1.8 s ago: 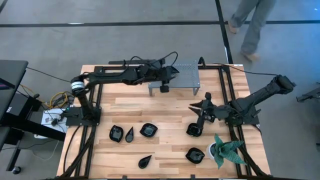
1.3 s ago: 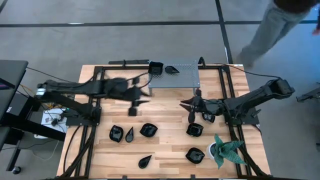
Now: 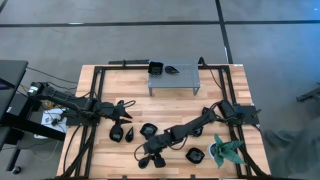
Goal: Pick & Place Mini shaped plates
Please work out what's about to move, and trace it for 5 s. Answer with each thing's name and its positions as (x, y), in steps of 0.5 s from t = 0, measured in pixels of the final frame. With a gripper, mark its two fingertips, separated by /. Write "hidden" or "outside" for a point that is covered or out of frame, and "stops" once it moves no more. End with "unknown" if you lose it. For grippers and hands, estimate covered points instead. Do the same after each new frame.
black teardrop dish: (145, 161) (145, 161) (145, 161) (148, 152) (151, 143) (155, 127) (168, 79) (171, 69) stops
robot's right gripper: (146, 160)/(145, 155) (148, 159)/(147, 154) (149, 158)/(148, 154) (150, 158)/(150, 158) (150, 157)/(150, 157) (163, 119)/(163, 119) (179, 75)/(179, 75) (176, 68)/(176, 68) stops

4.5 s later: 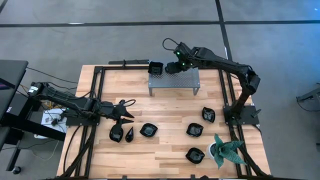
black teardrop dish: (130, 135) (130, 135) (130, 135) (130, 135) (130, 134) (130, 134) (129, 138) (129, 142) (131, 142) stops
robot's left gripper: (134, 118)/(134, 122) (134, 118)/(134, 122) (134, 123)/(134, 126) (131, 127)/(132, 130) (128, 129)/(129, 132) (130, 130)/(130, 131) (134, 134)/(134, 134) (133, 139)/(133, 139) (134, 140)/(134, 140) stops
robot's right gripper: (176, 69)/(177, 68) (175, 69)/(177, 68) (166, 86)/(168, 84) (160, 123)/(160, 120) (154, 126)/(154, 123) (150, 122)/(150, 118) (147, 131)/(145, 125) (139, 140)/(136, 136) (138, 138)/(135, 135) stops

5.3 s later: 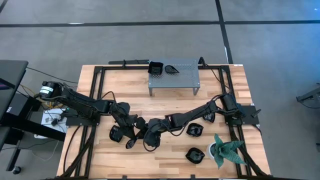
black teardrop dish: (131, 143) (131, 143) (131, 143) (130, 143) (130, 141) (137, 135) (143, 128) (162, 98) (175, 79) (175, 78) (169, 80)
robot's left gripper: (135, 140)/(135, 140) (135, 140)/(135, 140) (135, 140)/(135, 140) (135, 140)/(135, 140) (137, 138)/(136, 139) (142, 133)/(141, 135) (142, 128)/(141, 130) (140, 124)/(138, 127) (140, 124)/(138, 127) (142, 120)/(140, 123) (143, 118)/(142, 120)
robot's right gripper: (136, 138)/(135, 137) (136, 138)/(135, 137) (137, 140)/(135, 138) (137, 141)/(136, 140) (137, 141)/(137, 141) (139, 146)/(139, 146) (143, 140)/(143, 140) (166, 102)/(166, 101) (175, 78)/(175, 77) (176, 72)/(175, 72) (175, 72)/(174, 70)

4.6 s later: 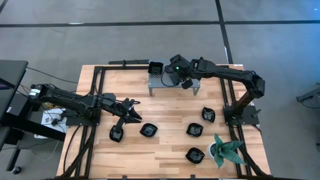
black teardrop dish: (174, 78) (168, 81) (165, 82) (165, 82) (165, 82) (164, 81) (165, 79) (167, 77) (173, 67) stops
robot's right gripper: (175, 72)/(175, 71) (175, 72)/(174, 70) (168, 88)/(168, 86) (169, 89)/(168, 85) (169, 84)/(168, 80) (167, 84)/(167, 81) (168, 81)/(168, 80) (170, 81)/(170, 81) (176, 70)/(176, 70) (174, 70)/(174, 70) (174, 72)/(174, 69)

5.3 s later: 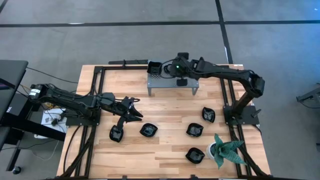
black leaf-shaped plate: (149, 130) (149, 130) (149, 130) (149, 130) (149, 130) (149, 130) (149, 130) (152, 125) (173, 101) (188, 77) (187, 71)
robot's right gripper: (176, 69)/(176, 66) (178, 68)/(178, 65) (174, 69)/(174, 66) (167, 85)/(167, 82) (166, 114)/(166, 111) (154, 137)/(153, 134) (153, 137)/(152, 135) (153, 132)/(153, 132) (173, 106)/(173, 105) (191, 80)/(191, 80) (187, 74)/(187, 74)

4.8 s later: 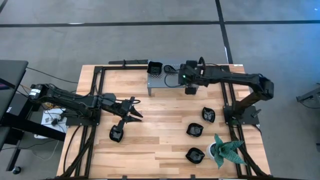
black leaf-shaped plate: (194, 130) (194, 130) (194, 130) (194, 130) hidden hidden hidden (182, 116) (184, 80) (189, 70) (189, 70)
robot's right gripper: (185, 76)/(185, 76) (186, 76)/(186, 76) (185, 78)/(186, 75) (182, 103)/(183, 99) (192, 135)/(192, 132) (194, 137)/(195, 134) (194, 137)/(194, 137) (181, 124)/(181, 123) (180, 91)/(180, 91) (188, 72)/(188, 72) (187, 73)/(188, 73)

